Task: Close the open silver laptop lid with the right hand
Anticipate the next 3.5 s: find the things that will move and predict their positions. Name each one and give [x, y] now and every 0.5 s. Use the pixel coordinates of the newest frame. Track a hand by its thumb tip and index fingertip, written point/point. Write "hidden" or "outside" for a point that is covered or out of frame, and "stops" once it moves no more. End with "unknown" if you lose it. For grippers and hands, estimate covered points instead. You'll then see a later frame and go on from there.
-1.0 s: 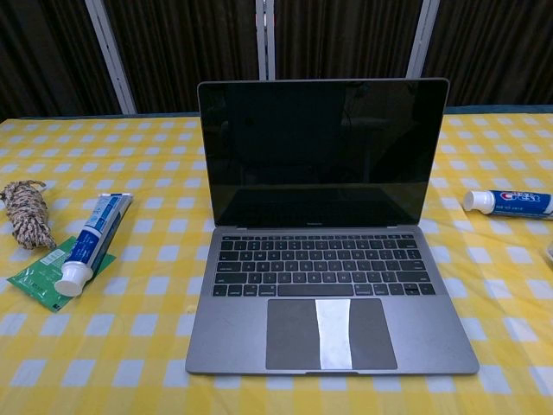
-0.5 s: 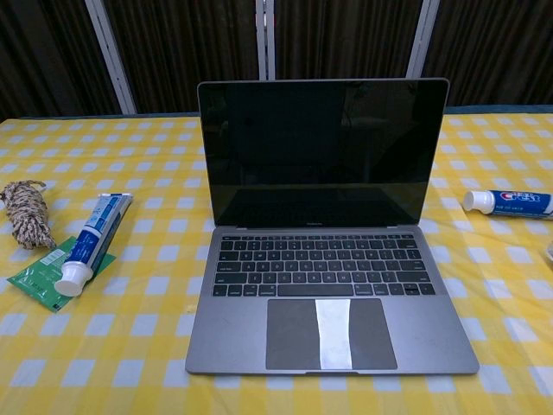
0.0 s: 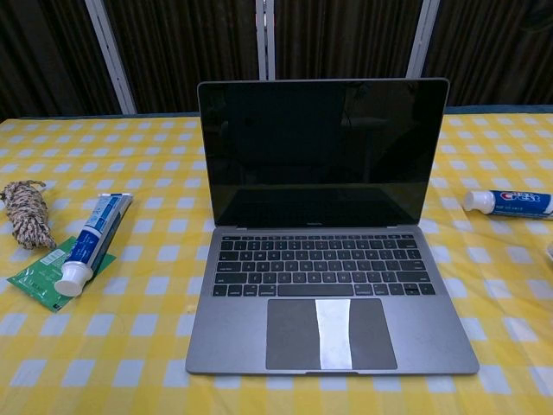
silver laptop: [328, 227] [328, 227] [328, 228] [329, 236] [329, 260] [329, 295] [329, 301] [329, 302]
five-fingered robot hand: outside [459, 21]/[393, 33] [420, 61]/[365, 78] [420, 70]/[359, 92] [423, 111]/[350, 147] [419, 216]/[339, 251] [444, 295]/[371, 318] [458, 322]/[387, 333]

